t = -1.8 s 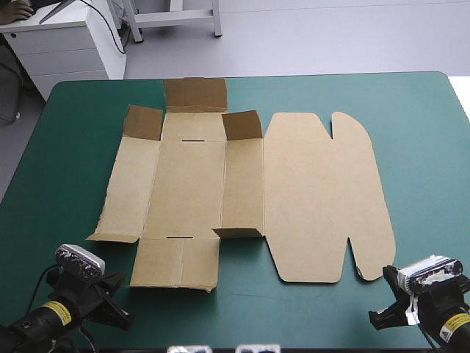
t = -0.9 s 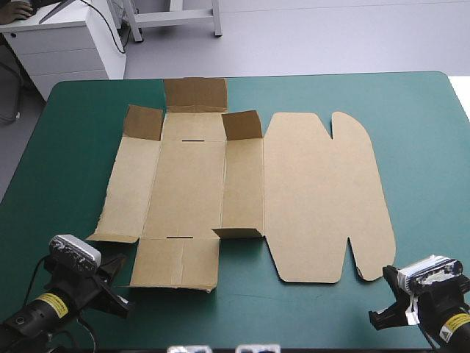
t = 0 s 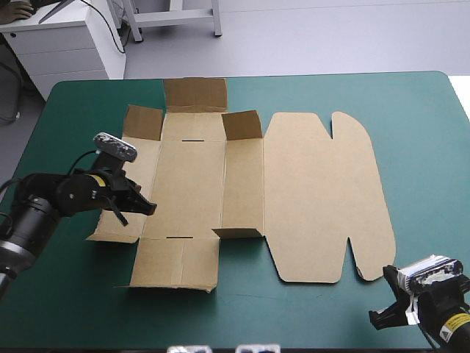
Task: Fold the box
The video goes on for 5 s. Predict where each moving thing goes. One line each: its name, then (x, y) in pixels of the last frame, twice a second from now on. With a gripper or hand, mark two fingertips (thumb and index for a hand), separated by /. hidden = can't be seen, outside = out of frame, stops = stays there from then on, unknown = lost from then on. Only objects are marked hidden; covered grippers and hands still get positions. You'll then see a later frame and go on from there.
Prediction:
brown cardboard box: (250, 189) (250, 189) (250, 189) (250, 189) (250, 189) (250, 189) (251, 189) (255, 188) (267, 187) (270, 211) (274, 232)
left gripper: (140, 188)/(156, 207) (70, 191)/(68, 196) (81, 194)/(63, 207) (96, 198)/(70, 214) (121, 198)/(96, 215) (142, 198)/(118, 213) (140, 204)/(132, 208) (141, 202)/(138, 204) (161, 168)/(158, 171) (193, 142)/(191, 146) (222, 131)/(222, 135)

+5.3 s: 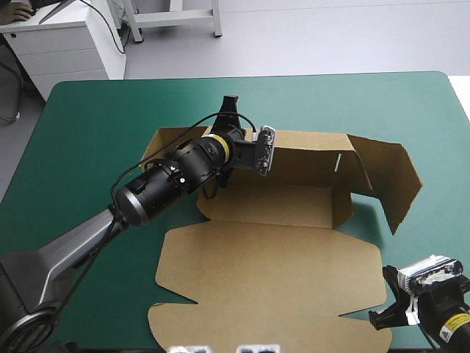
brown cardboard box: (278, 238) (263, 238) (262, 236) (260, 236) (259, 237) (259, 238) (256, 239) (253, 240) (251, 241) (253, 240) (256, 239)
left gripper: (235, 138)/(235, 142) (216, 143)/(216, 148) (214, 138)/(214, 142) (213, 138)/(213, 143) (213, 140)/(213, 145) stops
right gripper: (371, 315)/(385, 270) (370, 309)/(384, 264) (352, 225)/(371, 189) (320, 144)/(348, 122) (316, 124)/(345, 109) (320, 119)/(348, 112) (322, 130)/(345, 121) (325, 143)/(342, 132) (326, 155)/(338, 141) (326, 162)/(336, 147) (329, 182)/(342, 168)

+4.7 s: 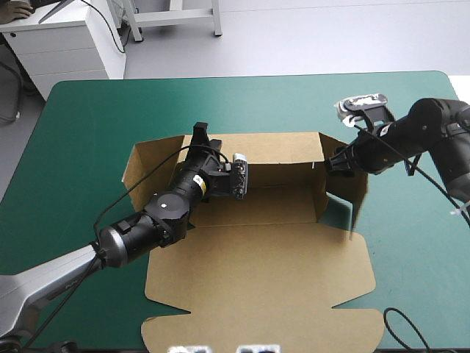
brown cardboard box: (256, 240) (256, 239) (256, 239) (256, 239) (256, 239) (256, 239) (252, 239) (248, 240) (247, 240) (241, 242) (235, 243)
right gripper: (327, 167)/(338, 151) (330, 193)/(346, 180) (337, 163)/(352, 146) (340, 119)/(360, 101) (323, 121)/(344, 116) (314, 126)/(336, 129) (313, 140)/(334, 143) (314, 165)/(334, 156) (317, 193)/(329, 173) (317, 213)/(314, 192) (315, 223)/(302, 202)

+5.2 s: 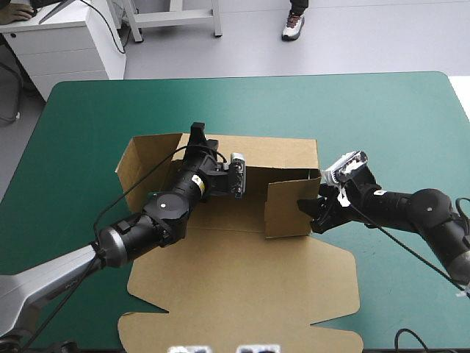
brown cardboard box: (235, 243) (239, 242) (236, 242) (233, 243) (230, 243) (231, 243) (231, 242) (229, 240) (227, 238) stops
left gripper: (210, 143)/(210, 147) (217, 140)/(217, 144) (214, 142)/(214, 146) (211, 144)/(211, 149) (211, 145)/(211, 150) (206, 143)/(206, 147) (205, 141)/(205, 145) (199, 140)/(199, 144) (192, 139)/(192, 143) stops
right gripper: (313, 227)/(299, 204) (303, 223)/(295, 201) (305, 226)/(301, 202) (307, 230)/(307, 203) (316, 226)/(308, 201) (329, 206)/(325, 182) (335, 171)/(349, 145) (321, 135)/(347, 115) (304, 116)/(331, 106) (300, 126)/(324, 121) (303, 149)/(323, 142)

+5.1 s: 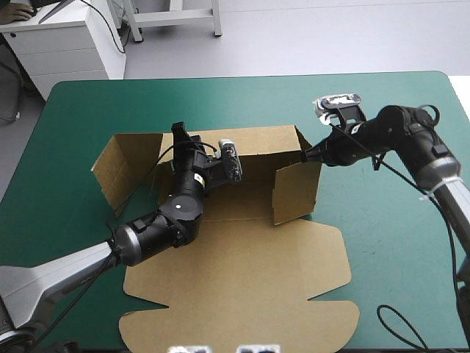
brown cardboard box: (225, 238) (224, 238) (225, 239) (226, 240) (226, 240) (227, 240) (232, 239) (242, 240) stops
left gripper: (191, 139)/(191, 143) (191, 139)/(191, 143) (192, 139)/(192, 143) (192, 141)/(192, 145) (193, 143)/(193, 147) (193, 144)/(193, 148) (209, 151)/(207, 172) (245, 167)/(239, 218) (244, 171)/(240, 220) (187, 146)/(194, 184) (130, 121)/(148, 148)
right gripper: (303, 156)/(323, 149) (307, 204)/(307, 179) (303, 216)/(290, 195) (293, 214)/(280, 193) (287, 208)/(280, 184) (289, 202)/(292, 174) (289, 196)/(297, 171) (291, 192)/(301, 171) (292, 192)/(301, 171) stops

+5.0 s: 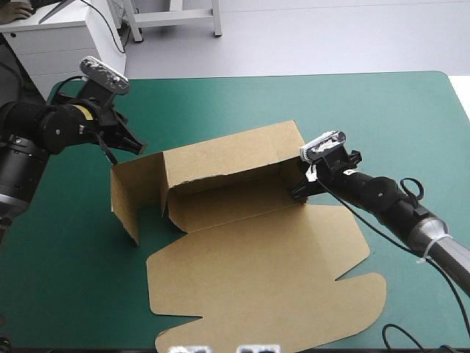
brown cardboard box: (245, 240) (258, 241) (277, 242) (287, 234) (284, 228) (283, 226) (283, 226) (283, 226) (286, 229) (289, 209) (292, 188)
left gripper: (126, 119)/(145, 146) (99, 123)/(121, 147) (95, 130)/(118, 153) (97, 130)/(120, 152) stops
right gripper: (292, 193)/(301, 175) (302, 190)/(311, 178) (320, 185)/(327, 177) (326, 162)/(333, 159) (317, 146)/(331, 146) (318, 152)/(341, 148) (320, 144)/(344, 138) (315, 158)/(341, 152) (321, 159)/(333, 156) (336, 139)/(344, 138) (350, 120)/(357, 118)
human hand: (26, 5)/(34, 10) (20, 5)/(26, 10) (10, 4)/(15, 10) outside outside outside outside outside outside outside outside

